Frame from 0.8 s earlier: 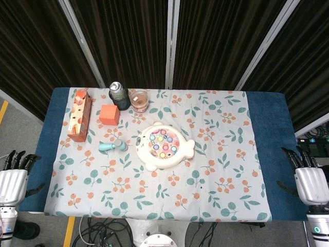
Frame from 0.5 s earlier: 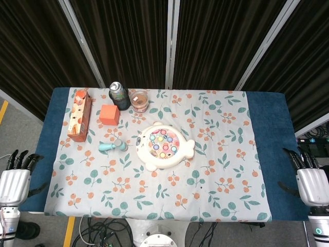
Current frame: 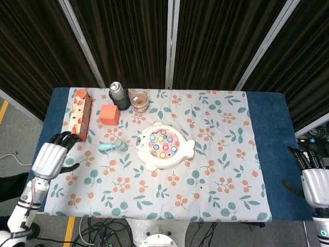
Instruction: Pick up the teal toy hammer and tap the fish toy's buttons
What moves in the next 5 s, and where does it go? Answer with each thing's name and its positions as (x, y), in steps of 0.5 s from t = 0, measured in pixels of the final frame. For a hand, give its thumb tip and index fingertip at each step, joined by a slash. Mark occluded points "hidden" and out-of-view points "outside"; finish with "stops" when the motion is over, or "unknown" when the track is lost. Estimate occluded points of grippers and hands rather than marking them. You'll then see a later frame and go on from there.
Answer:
teal toy hammer: (115, 146) (115, 146) (115, 146) (115, 146) (115, 146) (115, 145) (115, 144) (117, 140) (130, 140) (141, 136) (147, 133)
left robot hand: (79, 164)/(82, 139) (102, 151)/(106, 130) (108, 151)/(111, 135) (113, 150)/(115, 138) (116, 149)/(117, 138) (117, 148)/(117, 137) (118, 147)/(118, 137) (119, 143)/(119, 132) (131, 144)/(132, 134) (141, 139)/(143, 130) (148, 136)/(150, 127)

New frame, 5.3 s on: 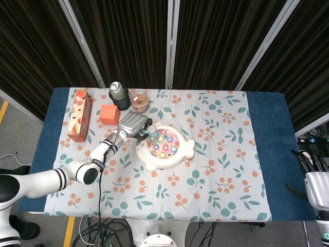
teal toy hammer: (147, 132) (147, 136) (149, 140) (151, 142) (143, 139) (128, 142) (117, 149) (117, 151) (118, 148) stops
left robot hand: (148, 135)/(150, 126) (148, 139)/(150, 129) (149, 143)/(153, 134) (150, 145)/(155, 136) (144, 142)/(147, 132) (130, 146)/(132, 136) (119, 153)/(121, 143) (119, 155)/(121, 144) (120, 152)/(122, 143) (119, 152)/(123, 136) (113, 147)/(118, 120)

